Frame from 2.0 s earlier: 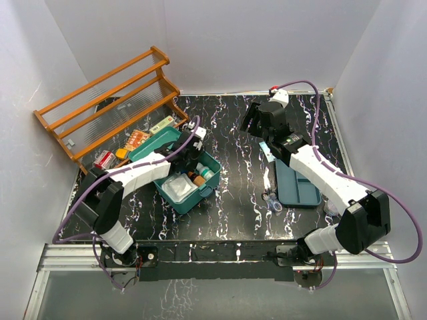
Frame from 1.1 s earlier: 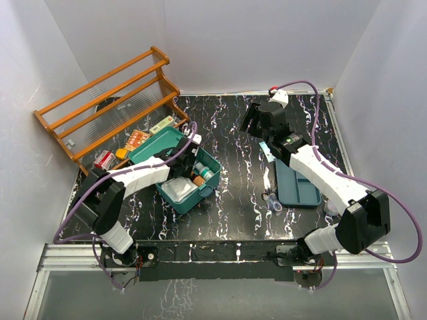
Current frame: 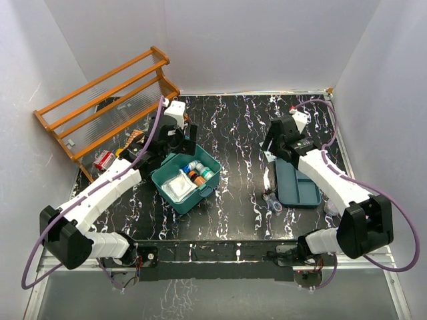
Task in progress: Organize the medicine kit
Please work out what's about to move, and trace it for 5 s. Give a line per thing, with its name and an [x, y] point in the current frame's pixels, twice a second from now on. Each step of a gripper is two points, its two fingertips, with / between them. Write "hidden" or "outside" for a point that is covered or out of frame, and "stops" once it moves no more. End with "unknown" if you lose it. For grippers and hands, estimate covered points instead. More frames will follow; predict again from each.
blue divided tray: [297, 183] [297, 183] [289, 175] [279, 166] stops
small clear plastic bag: [274, 203] [273, 203] [272, 204] [271, 205] [271, 205] [271, 205] [271, 203] [270, 197] [273, 179] [280, 162] [285, 153]
white and light blue packet: [268, 151] [267, 150] [262, 144] [257, 136] stops
black-handled scissors: [268, 186] [268, 186] [262, 184] [255, 183] stops
robot's left gripper: [169, 136]/[194, 141] [169, 134]/[193, 138] [172, 131]/[196, 136] [173, 125]/[197, 131] [174, 120]/[198, 124] [175, 120]/[199, 122] [177, 123]/[201, 125] [177, 123]/[201, 125] [175, 123]/[200, 125] [175, 122]/[199, 125] [172, 119]/[197, 122]
robot's right gripper: [268, 147]/[284, 153] [274, 175]/[283, 177] [269, 173]/[271, 173] [256, 161]/[261, 162] [251, 160]/[260, 161] [264, 182]/[275, 185] [269, 200]/[275, 202] [270, 203]/[272, 203] [267, 175]/[269, 175] [281, 152]/[283, 153] [285, 148]/[285, 149]

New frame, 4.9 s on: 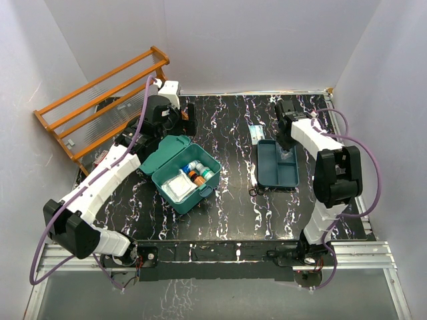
white and light blue packet: [256, 135] [256, 135] [256, 135] [256, 135] [256, 135] [256, 135] [256, 134] [256, 124] [260, 115] [281, 151] [288, 174]
robot's left gripper: [172, 119]/[197, 122] [172, 119]/[197, 122] [172, 118]/[197, 121] [173, 119]/[198, 122] [175, 115]/[200, 118] [180, 114]/[205, 117] [182, 112]/[206, 115] [182, 112]/[206, 115] [180, 112]/[205, 115] [174, 119]/[198, 122] [170, 119]/[196, 122]
robot's right gripper: [284, 147]/[285, 148] [285, 154]/[286, 156] [285, 149]/[287, 155] [285, 146]/[291, 151] [263, 121]/[274, 126] [258, 127]/[263, 128] [257, 131]/[258, 131] [253, 126]/[255, 126] [263, 109]/[264, 109] [287, 145]/[289, 146] [290, 169]/[291, 170]

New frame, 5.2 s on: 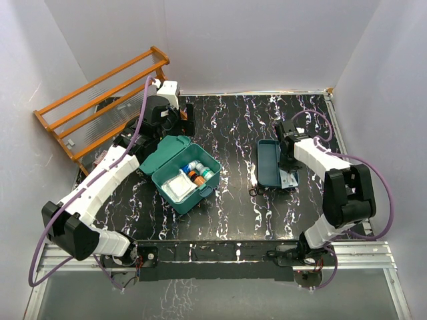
robot's right gripper: [290, 171]/[291, 172] [288, 167]/[289, 168] [286, 168]/[288, 169] [285, 166]/[291, 168] [281, 178]/[287, 180] [278, 158]/[287, 162] [247, 167]/[255, 168] [248, 176]/[254, 177] [250, 180]/[260, 181] [247, 181]/[258, 182] [248, 186]/[257, 186]

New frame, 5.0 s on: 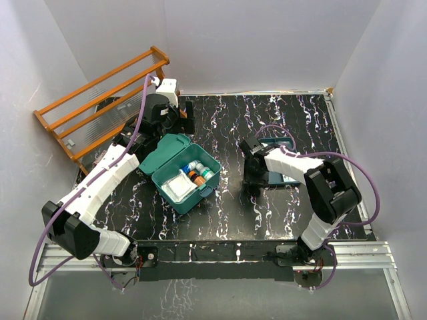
black-handled scissors: [254, 184] [254, 184] [255, 177] [267, 164] [270, 162] [270, 165] [270, 165] [270, 165] [269, 165] [269, 159] [269, 156]
robot's left gripper: [170, 117]/[195, 120] [170, 117]/[195, 120] [170, 117]/[195, 120] [170, 117]/[195, 120] [170, 117]/[195, 120] [170, 117]/[195, 120] [170, 117]/[195, 120] [169, 117]/[195, 120] [169, 118]/[195, 120] [161, 144]/[185, 147] [156, 165]/[172, 167]
robot's right gripper: [249, 186]/[258, 187] [252, 187]/[258, 188] [252, 180]/[258, 180] [264, 166]/[269, 167] [269, 164]/[274, 164] [268, 168]/[274, 168] [274, 159]/[279, 159] [276, 163]/[280, 164] [277, 167]/[279, 168] [278, 164]/[280, 164] [279, 159]/[281, 159]

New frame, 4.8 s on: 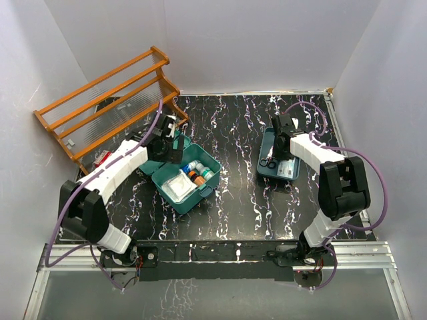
teal medicine box with hinged lid: [180, 173] [179, 168] [185, 161] [194, 155] [197, 154] stops
blue divided tray: [279, 155] [279, 155] [279, 149] [278, 132] [253, 122] [224, 128] [217, 136] [218, 140] [218, 145] stops
white and light blue packet: [286, 167] [286, 167] [285, 162] [284, 148] [260, 139] [231, 143] [225, 150] [227, 153] [227, 156] stops
black-handled scissors: [269, 156] [269, 156] [269, 150] [268, 135] [243, 129] [215, 137] [208, 145] [210, 148] [210, 152] [209, 155] [210, 156]
blue and white bottle: [190, 167] [187, 161] [192, 155] [201, 150] [204, 149] hidden hidden hidden hidden hidden hidden
robot's left gripper: [154, 158]/[176, 161] [160, 168]/[167, 169] [168, 165]/[175, 165] [188, 156]/[200, 154] [179, 143]/[194, 141] [176, 144]/[186, 143] [178, 155]/[187, 154] [184, 158]/[193, 157] stops
robot's right gripper: [280, 159]/[281, 159] [279, 159]/[281, 159] [280, 156]/[281, 157] [279, 139]/[280, 140] [259, 124]/[260, 124] [219, 136]/[220, 136] [217, 142]/[218, 142] [219, 146]/[221, 146] [219, 148]/[220, 148] [219, 151]/[220, 152] [219, 154]/[220, 154]

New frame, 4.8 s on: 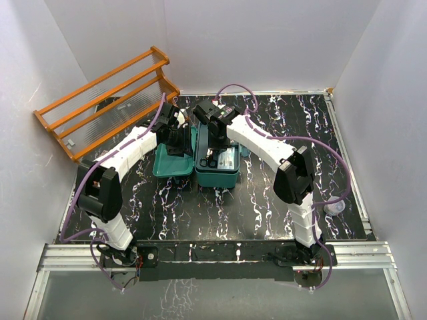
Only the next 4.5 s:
blue divided tray: [218, 147] [218, 148] [219, 149] [219, 150] [219, 150] [219, 150] [219, 150] [219, 150] [221, 150] [226, 149]
white and light blue packet: [227, 159] [227, 160] [228, 161] [228, 162] [228, 162] [228, 162] [228, 162] [228, 162] [231, 162] [236, 161]
black-handled scissors: [209, 155] [210, 157] [211, 157] [211, 159] [211, 159] [211, 159] [211, 159] [211, 159] [214, 158] [219, 158]
robot's left gripper: [184, 156]/[193, 155] [184, 156]/[193, 155] [184, 154]/[193, 154] [184, 154]/[192, 153] [182, 151]/[192, 150] [160, 141]/[178, 138] [144, 154]/[165, 145] [155, 162]/[170, 151] [162, 164]/[174, 154] [164, 156]/[174, 148]
robot's right gripper: [219, 152]/[220, 152] [219, 154]/[220, 154] [219, 155]/[220, 155] [219, 157]/[220, 157] [218, 157]/[222, 157] [217, 141]/[225, 142] [229, 134]/[238, 136] [233, 130]/[241, 132] stops

